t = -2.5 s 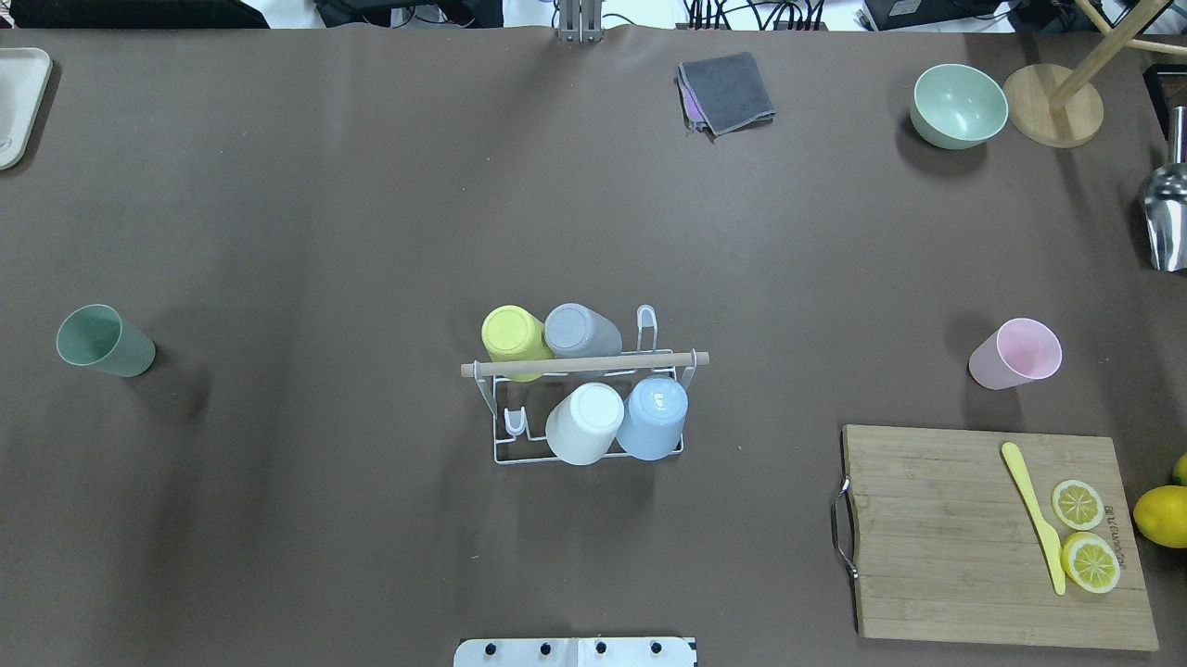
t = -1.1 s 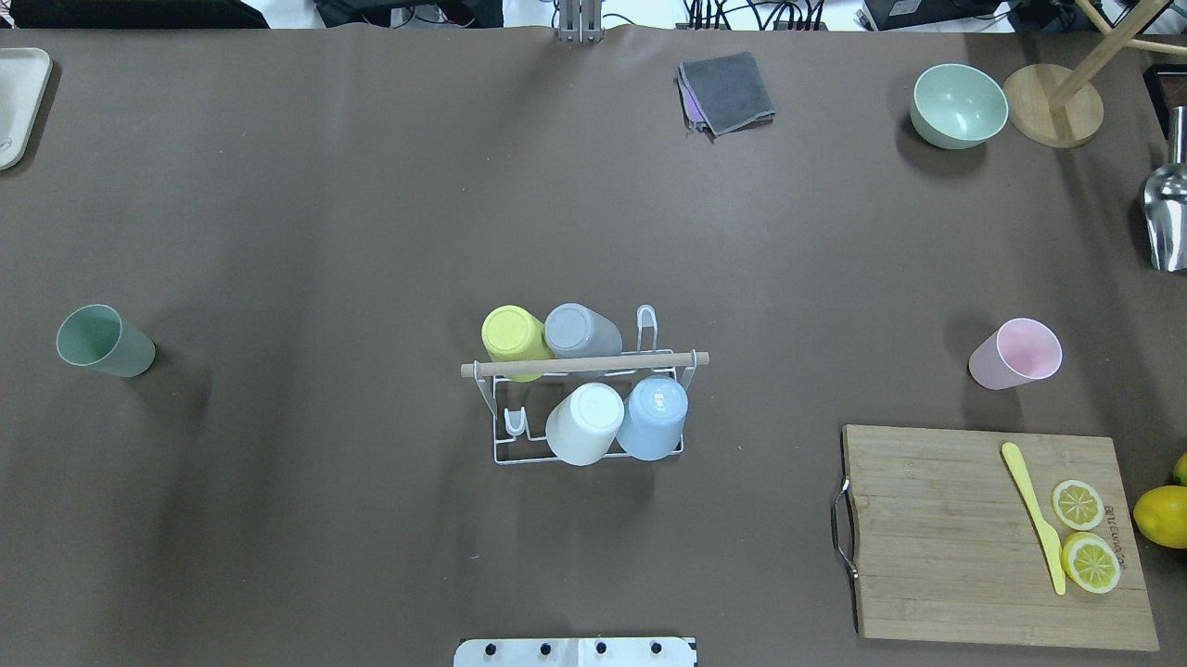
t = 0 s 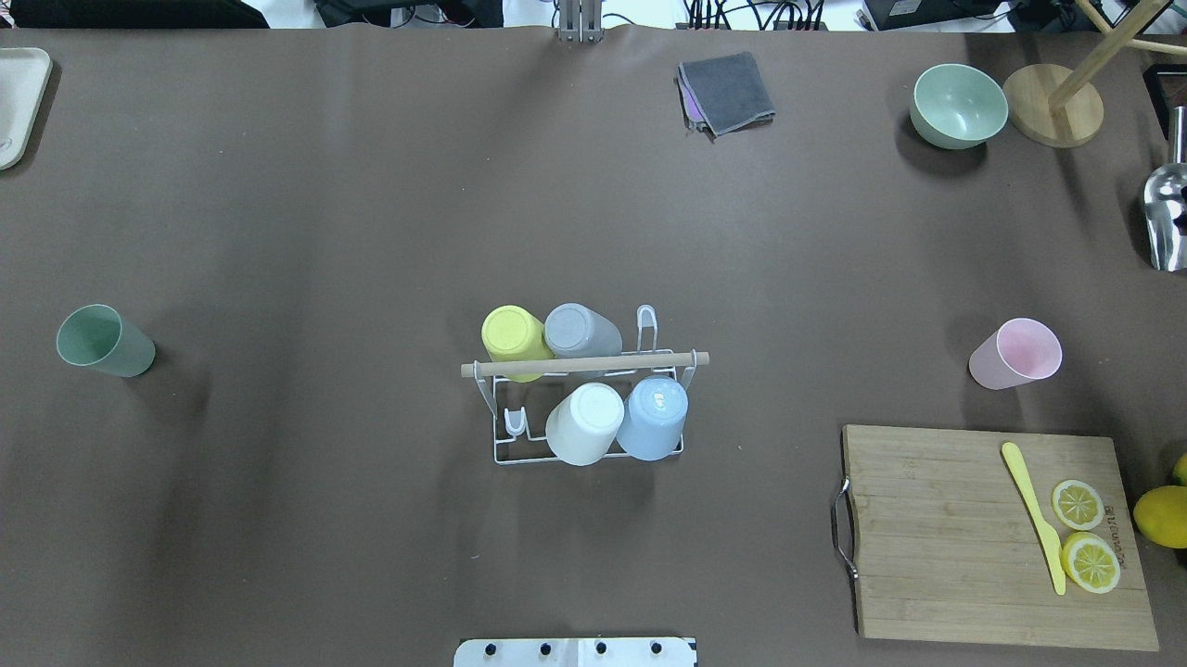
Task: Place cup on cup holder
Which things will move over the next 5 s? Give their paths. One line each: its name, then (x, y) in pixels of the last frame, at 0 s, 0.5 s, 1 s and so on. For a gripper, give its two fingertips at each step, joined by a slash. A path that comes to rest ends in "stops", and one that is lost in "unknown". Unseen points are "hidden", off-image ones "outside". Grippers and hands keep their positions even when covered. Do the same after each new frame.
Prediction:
robot's left gripper: outside outside outside outside outside/(25, 184) outside/(52, 132) outside/(83, 94) (33, 108)/(121, 114) (78, 160)/(163, 167) (109, 198)/(189, 206) (145, 230)/(222, 235)
robot's right gripper: (1180, 230)/outside (1111, 228)/(1184, 231) (1068, 241)/(1137, 250) (1033, 235)/(1101, 245) (982, 242)/(1049, 250) (955, 262)/(1020, 266) (962, 285)/(1027, 288) (965, 298)/(1029, 301) (956, 312)/(1020, 316) (954, 326)/(1018, 332) (957, 340)/(1021, 345)

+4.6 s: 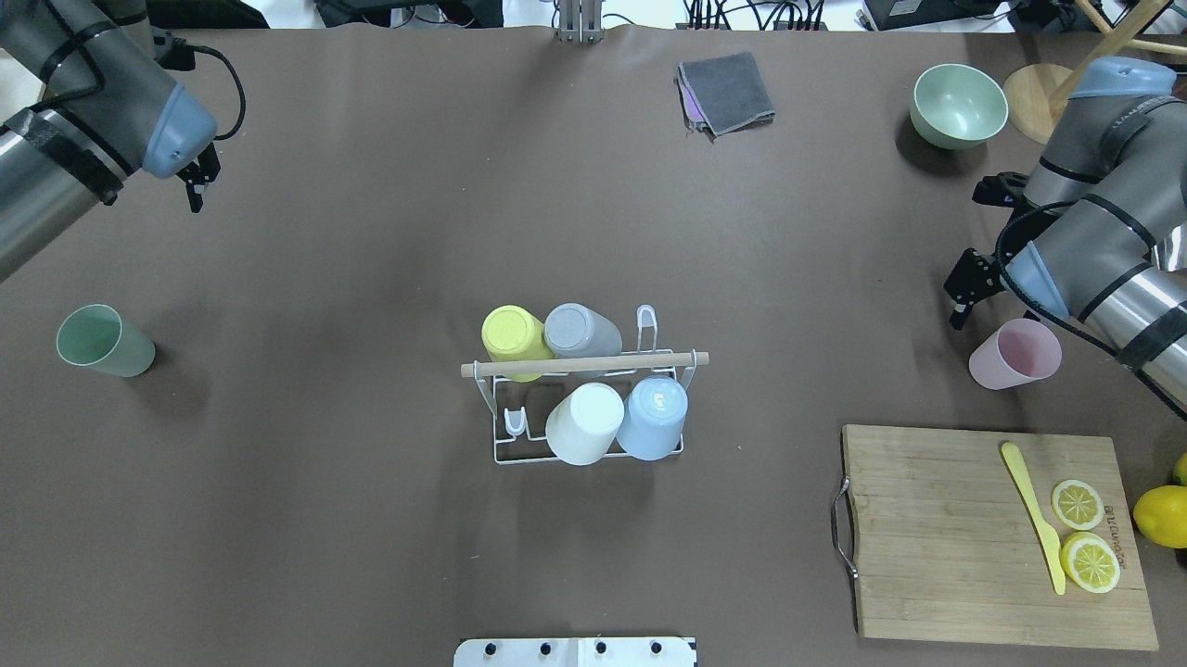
pink cup: (1016, 354) (1016, 354) (1016, 354) (1018, 356) (1019, 358) (1020, 357) (1029, 336) (1040, 309) (1034, 277) (1028, 245) (1021, 214)
robot's left gripper: (114, 203)/(194, 210) (147, 233)/(223, 240) (133, 263)/(204, 288) (102, 283)/(170, 314) (84, 285)/(147, 322) (79, 292)/(137, 333) (81, 298)/(134, 340) (91, 310)/(142, 353) (89, 318)/(140, 361) (79, 328)/(131, 370) (87, 334)/(128, 365)
robot's right gripper: (954, 328)/(1018, 333) (959, 342)/(1023, 347) (969, 350)/(1032, 355) (964, 361)/(1026, 366) (969, 370)/(1018, 375) (971, 370)/(1018, 375) (977, 354)/(1023, 359) (991, 319)/(1035, 323) (997, 286)/(1036, 288) (983, 248)/(1015, 249) (972, 218)/(998, 215)

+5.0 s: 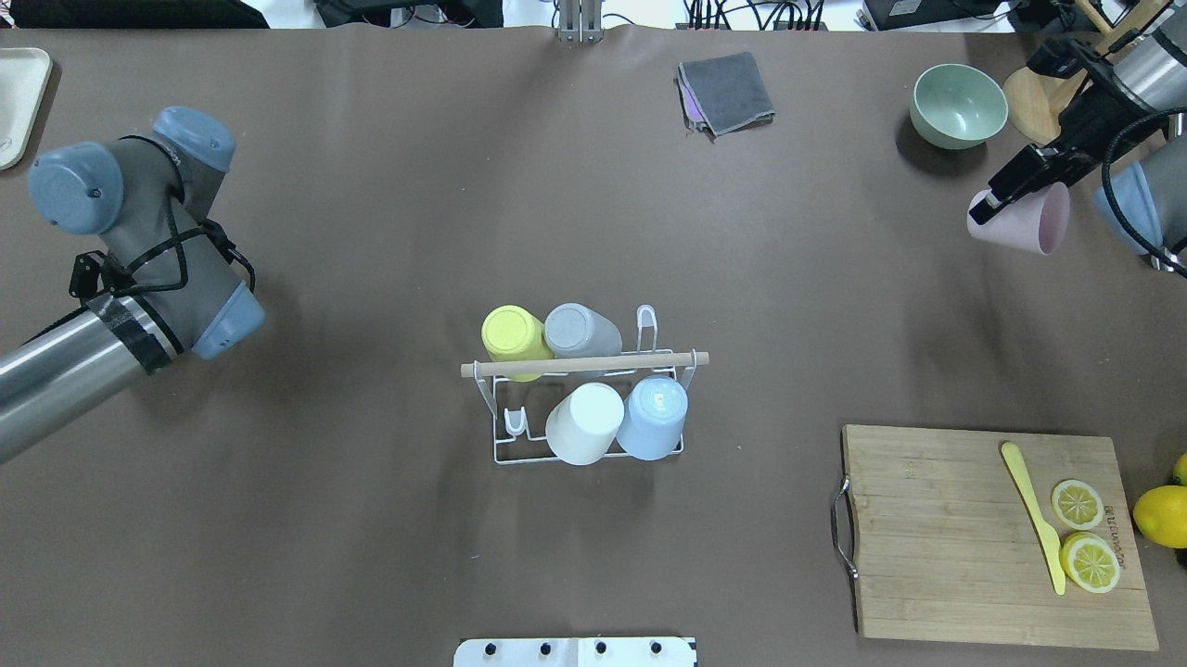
green cup: hidden hidden hidden hidden hidden (83, 46) hidden hidden hidden hidden (356, 4)
pink cup: (1022, 215) (1008, 191) (1019, 175) (1029, 166) (1028, 157) (1020, 148) (989, 140) (945, 147) (893, 155) (818, 166) (767, 189)
robot's left gripper: (87, 334)/(128, 365) (66, 307)/(111, 336) (61, 258)/(111, 283) (70, 182)/(125, 206) (75, 113)/(132, 135) (73, 27)/(134, 44) outside outside outside outside outside
robot's right gripper: (972, 219)/(998, 217) (965, 196)/(982, 187) (980, 179)/(990, 165) (993, 172)/(998, 154) (991, 165)/(991, 139) (986, 161)/(982, 127) (959, 157)/(951, 116) (923, 173)/(909, 127) (870, 186)/(852, 137) (791, 201)/(774, 147) (740, 225)/(722, 170)

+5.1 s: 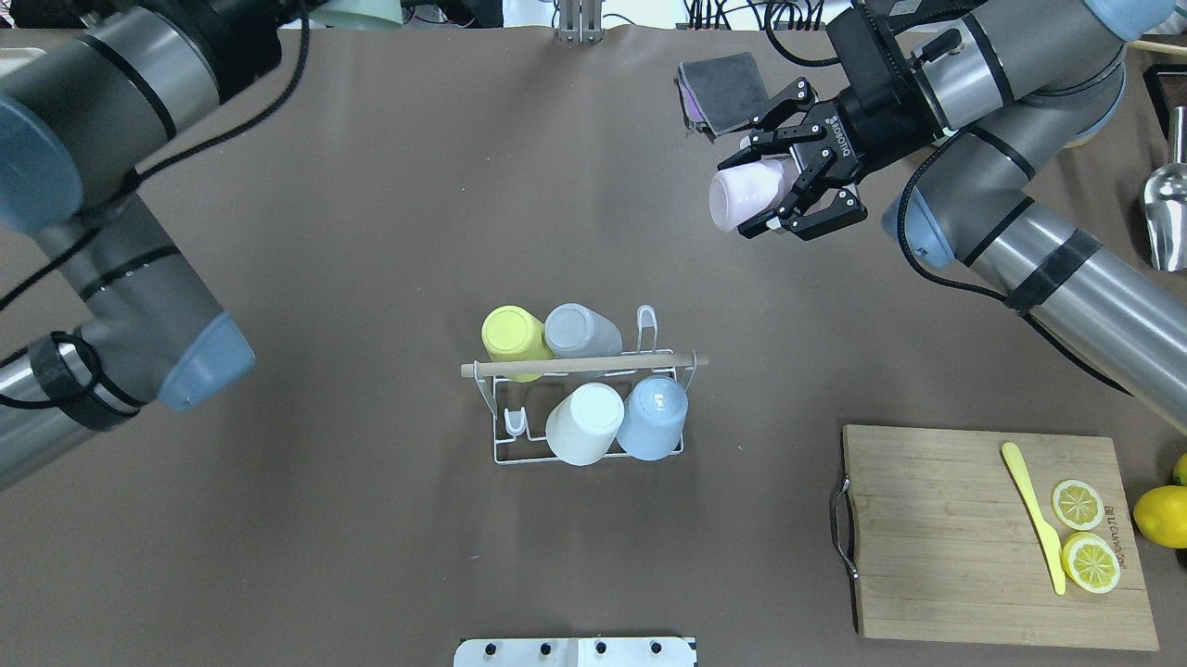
green cup: (356, 4) (421, 79) (448, 152) (461, 180) (470, 263) (475, 318) (481, 335) (489, 337) (492, 336) (492, 342) (494, 350)
pink cup: (755, 195) (735, 226) (702, 243) (662, 255) (660, 275) (675, 289) (666, 302) (648, 315) (646, 311) (644, 308) (628, 314)
robot's left gripper: outside (408, 74)/(450, 61) (433, 139)/(476, 133) (446, 167)/(491, 165) (456, 247)/(500, 251) (459, 297)/(504, 304) (458, 320)/(505, 326) (472, 315)/(522, 321) (472, 314)/(521, 320) (469, 326)/(519, 331) (472, 332)/(521, 339)
robot's right gripper: (736, 232)/(718, 176) (719, 266)/(697, 208) (688, 282)/(665, 224) (647, 294)/(624, 237) (644, 313)/(620, 257) (664, 325)/(639, 268) (661, 335)/(635, 278) (629, 365)/(603, 308) (628, 359)/(602, 300) (636, 344)/(610, 286) (616, 355)/(590, 296)

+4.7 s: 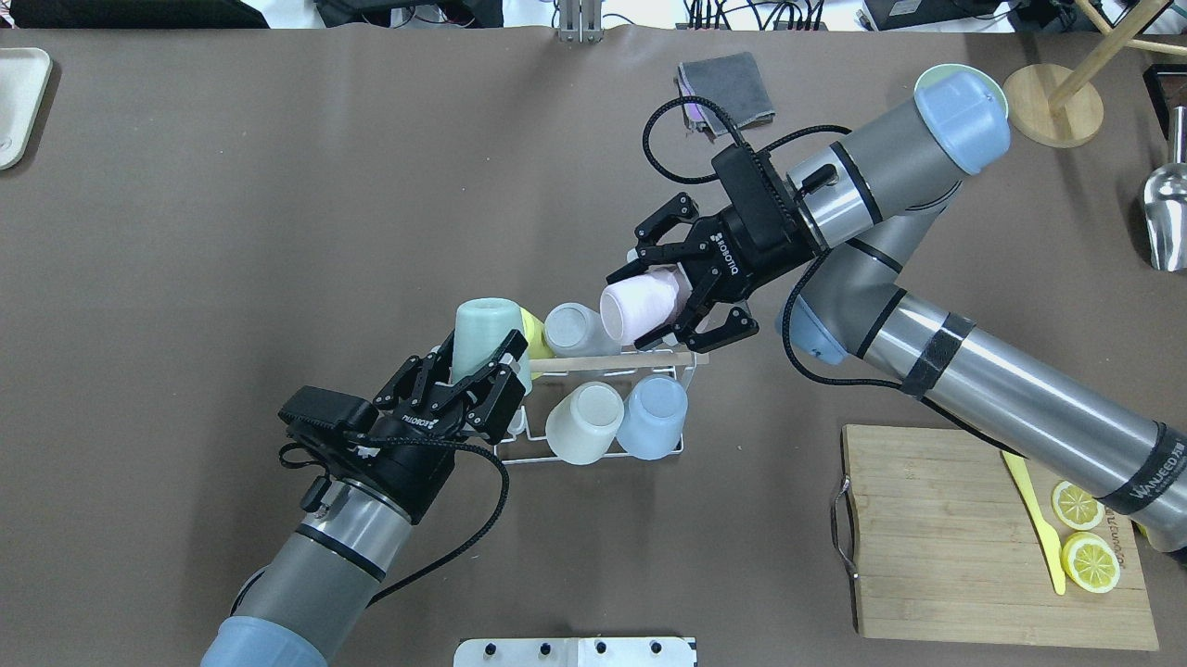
green cup: (492, 346) (496, 354) (499, 365) (500, 392) (500, 420) (503, 433) (506, 435) (506, 436) (503, 446) stops
pink cup: (644, 308) (619, 319) (604, 329) (601, 338) (597, 348) (602, 346) (610, 339) (599, 346) (597, 366) (616, 369) (635, 372)
white wire cup holder with wooden handle: (584, 387) (584, 387) (584, 388) (584, 394) (584, 400) (584, 402) stops
grey cup: (582, 339) (582, 339) (582, 339) (584, 345) (585, 351) (586, 354) (586, 354) (586, 355) (579, 365) stops
white cup: (584, 424) (584, 424) (584, 425) (581, 432) (578, 440) (577, 443) (577, 443) (576, 444) stops
light blue cup: (653, 419) (653, 419) (653, 420) (650, 431) (648, 443) (646, 449) (645, 450) (645, 452) (642, 470) stops
robot's left gripper: (470, 329)/(519, 335) (474, 336)/(523, 342) (477, 346)/(527, 352) (478, 359)/(527, 366) (474, 368)/(526, 374) (464, 365)/(530, 374) (449, 319)/(516, 323) (424, 223)/(490, 224) (393, 145)/(458, 147) (360, 110)/(426, 110) (337, 86)/(402, 83)
robot's right gripper: (630, 347)/(605, 288) (605, 358)/(580, 300) (593, 369)/(567, 311) (588, 382)/(562, 325) (586, 392)/(560, 336) (592, 385)/(566, 329) (600, 376)/(575, 320) (589, 387)/(563, 330) (589, 407)/(562, 352) (597, 411)/(568, 353) (619, 395)/(581, 318)

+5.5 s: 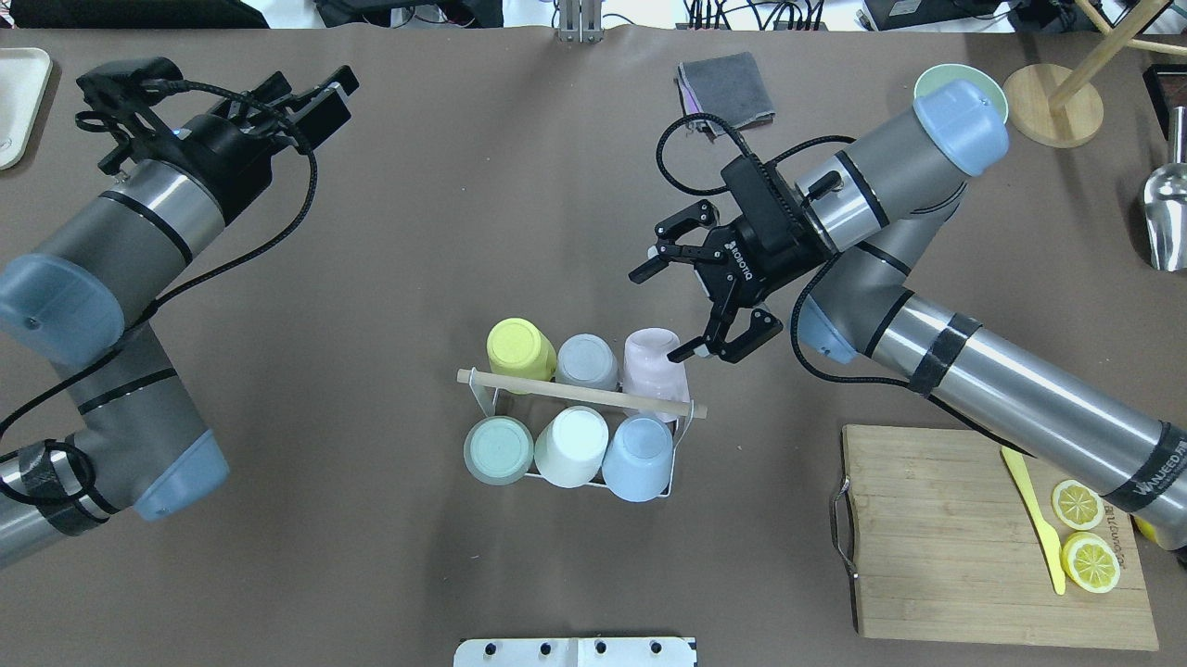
robot's left gripper: (289, 79)/(352, 75) (230, 69)/(295, 64) (177, 85)/(243, 79) (125, 111)/(193, 103) (69, 137)/(139, 124) (19, 154)/(93, 141) outside/(47, 154) outside outside outside outside
robot's right gripper: (664, 360)/(628, 284) (750, 338)/(714, 266) (846, 337)/(815, 269) (921, 345)/(899, 280) (957, 333)/(947, 270) (994, 301)/(1002, 242) (1032, 243)/(1059, 189) (1062, 205)/(1112, 161) (1078, 221)/(1139, 192) (1117, 243)/outside (1172, 272)/outside

